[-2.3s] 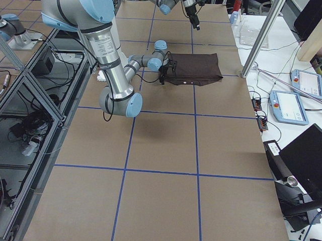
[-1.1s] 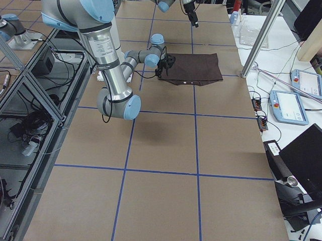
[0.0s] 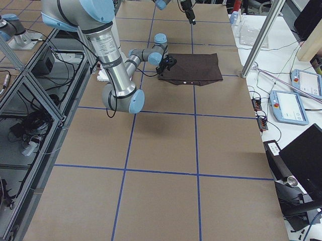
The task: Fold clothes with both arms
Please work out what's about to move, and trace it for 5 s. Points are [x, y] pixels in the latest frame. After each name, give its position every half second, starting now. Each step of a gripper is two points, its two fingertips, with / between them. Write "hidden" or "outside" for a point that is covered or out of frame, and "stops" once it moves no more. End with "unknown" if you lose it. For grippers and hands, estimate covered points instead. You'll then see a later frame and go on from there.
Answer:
dark brown garment: [192, 69] [192, 69] [192, 69] [192, 69] [192, 69] [190, 70] [187, 71] [185, 72] [183, 72] [180, 73] [176, 73]
robot's left gripper: [191, 24]/[194, 25] [191, 24]/[194, 25] [191, 24]/[194, 25] [191, 24]/[194, 25] [191, 24]/[194, 25] [185, 27]/[188, 27] [164, 43]/[169, 44] [150, 54]/[154, 58] [147, 57]/[150, 61] [147, 59]/[149, 61] [148, 58]/[148, 58]
robot's right gripper: [168, 71]/[162, 76] [168, 73]/[162, 78] [167, 74]/[161, 79] [164, 77]/[162, 78] [164, 76]/[163, 76] [161, 74]/[161, 75] [157, 74]/[157, 75] [155, 75]/[154, 76] stops

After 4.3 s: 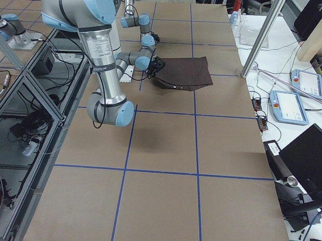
dark brown garment: [182, 73] [178, 73] [174, 74] [171, 74] [176, 73] [181, 73] [184, 74] [187, 74] stops
robot's left gripper: [147, 58]/[150, 61] [148, 60]/[148, 60] [144, 52]/[144, 52] [155, 45]/[155, 45] [171, 46]/[171, 46] [184, 50]/[184, 50] [202, 54]/[204, 55] [204, 46]/[207, 49] [202, 34]/[202, 38] [203, 10]/[200, 13] outside/[189, 1]
robot's right gripper: [154, 76]/[154, 76] [154, 76]/[153, 76] [144, 74]/[143, 75] [155, 70]/[155, 71] [173, 69]/[173, 69] [183, 72]/[183, 73] [206, 77]/[204, 79] [214, 75]/[207, 83] [212, 97]/[208, 108] [215, 120]/[215, 135] [201, 132]/[202, 148]

